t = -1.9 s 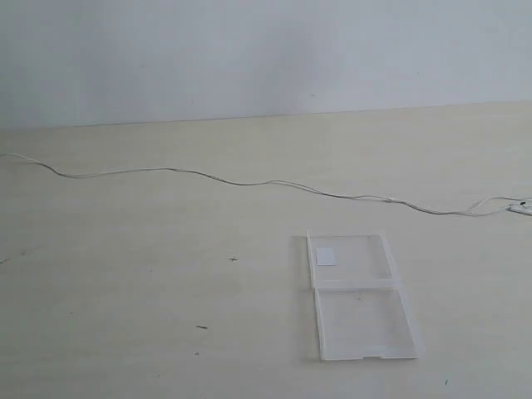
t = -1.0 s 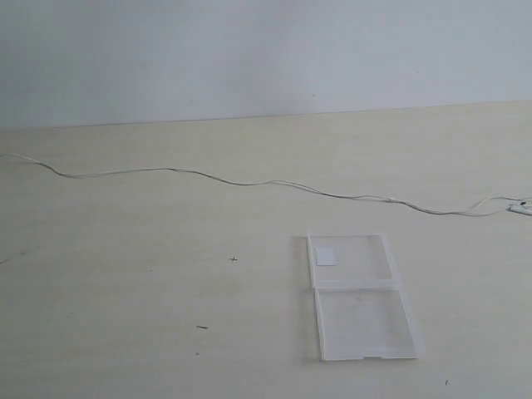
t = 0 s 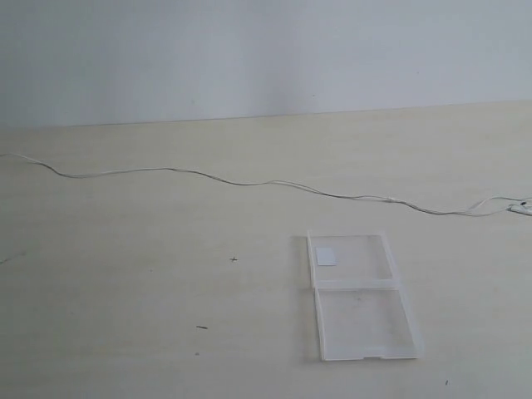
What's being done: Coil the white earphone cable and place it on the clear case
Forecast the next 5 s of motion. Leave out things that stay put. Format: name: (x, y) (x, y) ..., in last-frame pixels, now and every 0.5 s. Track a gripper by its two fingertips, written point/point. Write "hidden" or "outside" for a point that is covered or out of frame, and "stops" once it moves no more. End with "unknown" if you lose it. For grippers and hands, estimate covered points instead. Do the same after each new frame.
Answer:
white earphone cable: (278, 182) (278, 182) (278, 182) (278, 182) (278, 182) (278, 182) (278, 181) (278, 180) (278, 182) (278, 185) (278, 194)
robot's right gripper: outside (402, 66)/(403, 66) (312, 149)/(312, 149) (286, 181)/(294, 167) (271, 175)/(284, 159) (276, 187)/(292, 168) (292, 182)/(293, 181) (295, 132)/(295, 132) (293, 170)/(294, 170) (296, 186)/(296, 186) (293, 176)/(293, 176)

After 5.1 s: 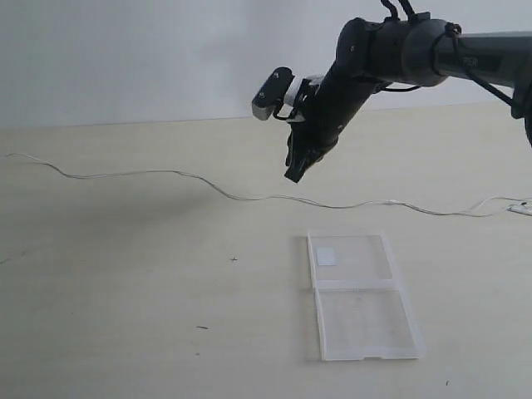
white earphone cable: (278, 196) (278, 196) (278, 196) (278, 196) (278, 196) (278, 198) (284, 168) (266, 110) (231, 89) (216, 99) (212, 101)
robot's right gripper: (291, 166)/(291, 166) (288, 193)/(295, 180) (297, 206)/(309, 188) (298, 205)/(311, 188) (299, 208)/(308, 196) (303, 202)/(303, 202) (290, 127)/(290, 127) outside outside outside outside

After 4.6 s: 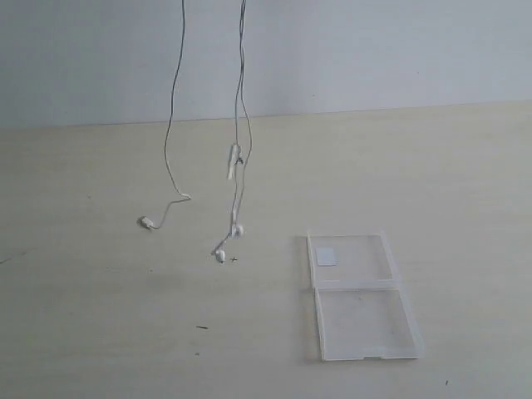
white earphone cable: (210, 104) (212, 100) (214, 96) (228, 113) (250, 111) (240, 131) (270, 133) (268, 140) (269, 137) (287, 123) (275, 127)
robot's left gripper: outside outside outside outside outside (73, 112)/(82, 115) (108, 108)/(157, 113) (177, 101)/(220, 122) (259, 93)/(295, 117) (276, 101)/(311, 123) (261, 104)/(298, 124)

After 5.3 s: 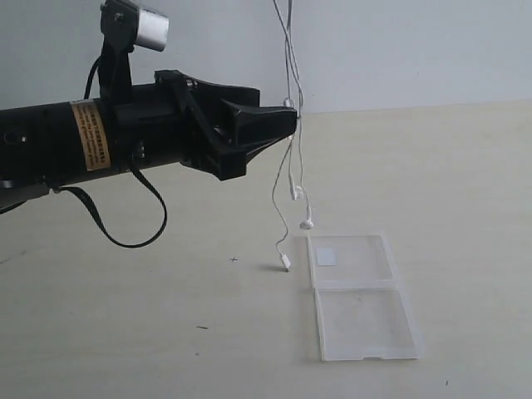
white earphone cable: (293, 125) (287, 125) (283, 127) (279, 132) (244, 122) (201, 108) (158, 94) (127, 115) (120, 138) (112, 136) (137, 142)
robot's left gripper: (262, 103)/(298, 123) (275, 95)/(311, 114) (293, 93)/(311, 102) (308, 102)/(311, 104) (289, 80)/(290, 81) outside outside (96, 1)/(98, 1) outside outside (112, 12)/(114, 12)
robot's right gripper: outside outside outside outside outside outside (462, 81)/(463, 81) (343, 196)/(344, 195) (282, 197)/(309, 183) (216, 130)/(244, 102) (204, 105)/(236, 81)

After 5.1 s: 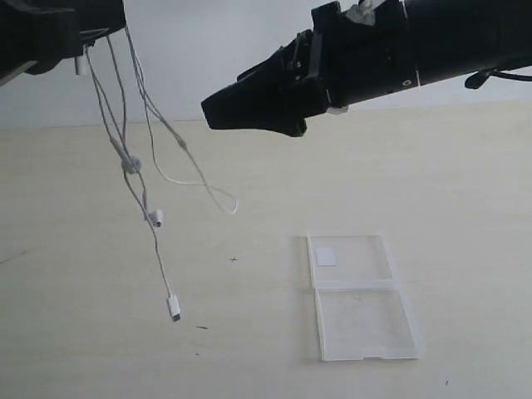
white earphone cable: (146, 145) (140, 129) (185, 156) (177, 165) (175, 163) (165, 150) (159, 134) (157, 127) (160, 120) (163, 116) (165, 113)
robot's left gripper: (116, 3)/(118, 3) outside (173, 19)/(175, 20) (177, 23)/(179, 24) (166, 12)/(168, 13) outside outside outside stops
robot's right gripper: (206, 116)/(238, 91) (197, 123)/(226, 96) (188, 128)/(209, 96) (189, 147)/(201, 110) (149, 174)/(165, 131) (102, 172)/(135, 129) (97, 151)/(132, 118) (110, 127)/(125, 116) (120, 119)/(131, 112) (119, 113)/(135, 104) (115, 111)/(146, 99)

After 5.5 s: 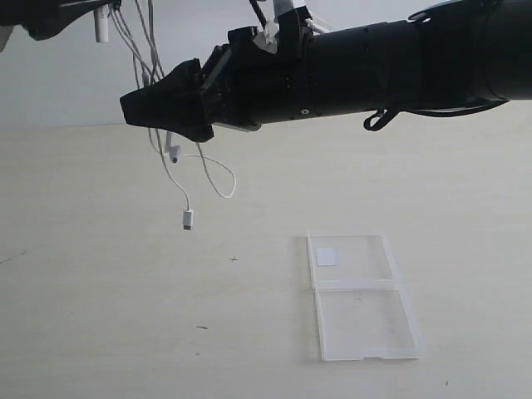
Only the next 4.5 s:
white earphone cable: (167, 110) (171, 110) (165, 112) (166, 113) (170, 111) (173, 110) (168, 129) (162, 134) (165, 135) (169, 136)
robot's right gripper: (123, 110)/(165, 96) (127, 106)/(170, 94) (122, 107)/(168, 94) (114, 109)/(164, 95) (114, 100)/(165, 88) (123, 98)/(176, 87) (118, 93)/(169, 77) (106, 88)/(157, 72) (89, 98)/(133, 82) (113, 116)/(127, 111)

